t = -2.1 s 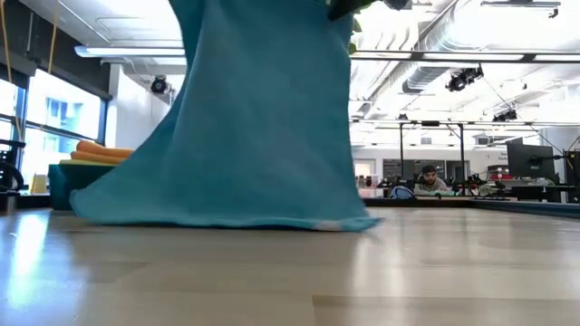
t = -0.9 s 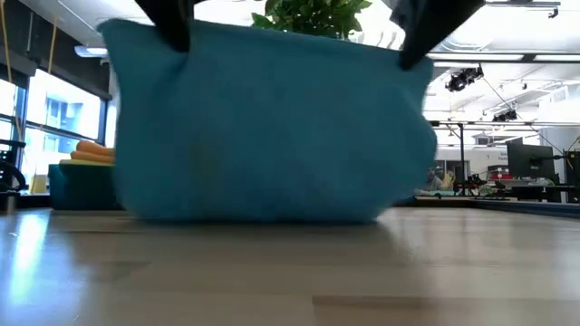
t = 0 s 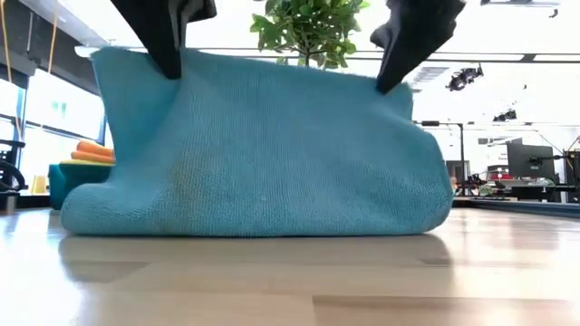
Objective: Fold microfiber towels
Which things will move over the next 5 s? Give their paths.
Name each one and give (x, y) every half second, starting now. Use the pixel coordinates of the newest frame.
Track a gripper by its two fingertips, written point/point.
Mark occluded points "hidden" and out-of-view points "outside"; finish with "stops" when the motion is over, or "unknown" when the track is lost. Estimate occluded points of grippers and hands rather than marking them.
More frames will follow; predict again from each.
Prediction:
blue microfiber towel: (259, 168) (249, 192) (248, 201) (251, 205) (253, 209) (264, 211) (283, 213) (285, 216) (291, 219) (319, 220) (331, 221)
robot's left gripper: (175, 78)/(175, 78) (178, 145)/(178, 145) (195, 174)/(195, 174) (205, 175)/(204, 176) (183, 156)/(181, 166) (145, 168)/(139, 172) (213, 185)/(207, 187) (165, 223)/(158, 226) (132, 216)/(122, 206) (176, 184)/(170, 174) (145, 188)/(136, 181)
robot's right gripper: (382, 91)/(382, 91) (339, 148)/(339, 148) (335, 177)/(335, 177) (338, 178)/(337, 176) (342, 177)/(344, 175) (363, 222)/(363, 218) (401, 236)/(394, 229) (409, 239)/(400, 231) (408, 221)/(400, 214) (411, 182)/(420, 185) (419, 213)/(441, 221)

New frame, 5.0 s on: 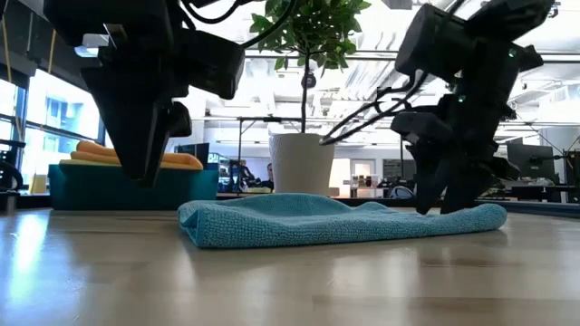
blue microfiber towel: (331, 221) (333, 220) (349, 219) (444, 213) (453, 196) (430, 186) (401, 188) (388, 204) (385, 216) stops
robot's left gripper: (145, 188)/(136, 181) (145, 188)/(137, 181) (142, 188)/(136, 181) (147, 153)/(145, 141) (189, 33)/(194, 6) outside outside outside outside (184, 31)/(188, 5) (229, 152)/(262, 128)
robot's right gripper: (419, 213)/(441, 221) (407, 219)/(425, 227) (433, 222)/(434, 223) (493, 201)/(493, 201) (459, 148)/(459, 148) (406, 149)/(406, 149) (368, 155)/(368, 155) (319, 170)/(329, 173) (341, 123)/(361, 133) (461, 59)/(461, 59) (521, 97)/(516, 110)

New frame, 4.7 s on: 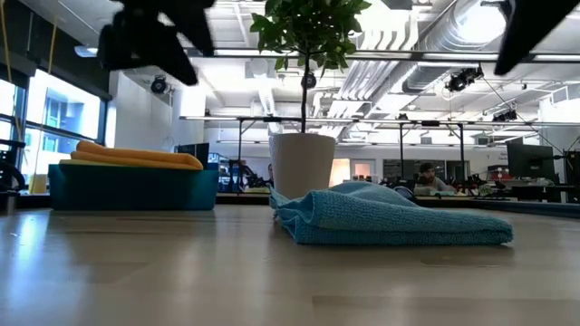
blue microfiber towel: (385, 216) (385, 216) (385, 216) (385, 216) (385, 216) (385, 216) (385, 216) (392, 216) (401, 216) (394, 216) (326, 206)
robot's left gripper: (196, 80)/(209, 54) (274, 174)/(309, 149) (284, 211)/(319, 192) (279, 203)/(313, 186) (279, 205)/(315, 186) (252, 217)/(290, 200) (266, 228)/(303, 210) (285, 222)/(319, 205) (310, 231)/(336, 221) (317, 229)/(318, 229) (305, 195)/(305, 195)
robot's right gripper: (495, 71)/(494, 73) (549, 125)/(541, 139) (578, 121)/(561, 143) outside/(568, 143) (541, 59)/(516, 88) (454, 94)/(452, 105) (455, 96)/(452, 104) (455, 100)/(452, 107) stops

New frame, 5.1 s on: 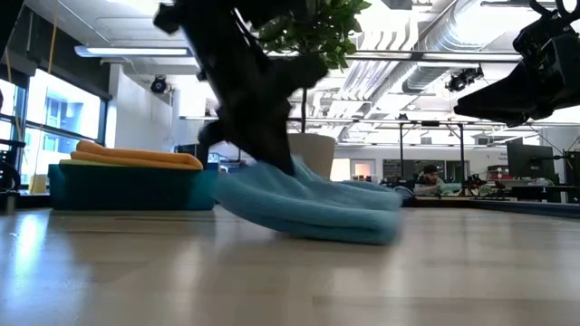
blue microfiber towel: (310, 204) (190, 170) (163, 149) (152, 132) (152, 117) (154, 101) (146, 98) (142, 117) (138, 138) (135, 151) (135, 151)
robot's left gripper: (293, 182)/(293, 182) (207, 136)/(207, 136) (168, 118)/(168, 118) (164, 114)/(164, 114) (168, 88)/(167, 88) (169, 76)/(169, 76) (161, 64)/(161, 64) (158, 90)/(158, 90) (160, 103)/(160, 104) (155, 101)/(159, 104) (169, 56)/(177, 55)

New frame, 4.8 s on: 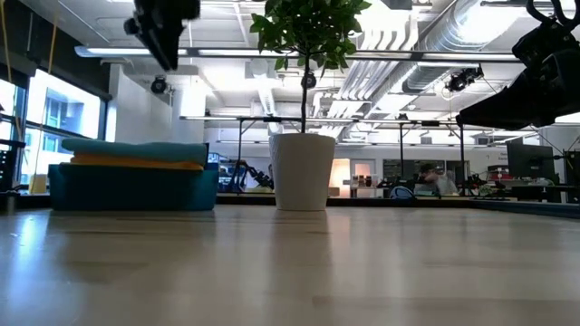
robot's left gripper: (166, 75)/(172, 74) (169, 63)/(177, 62) (182, 81)/(189, 75) (187, 91)/(188, 82) (186, 84)/(187, 75) (169, 35)/(167, 27) (149, 8)/outside (157, 55)/(153, 43) (159, 85)/(155, 74) stops

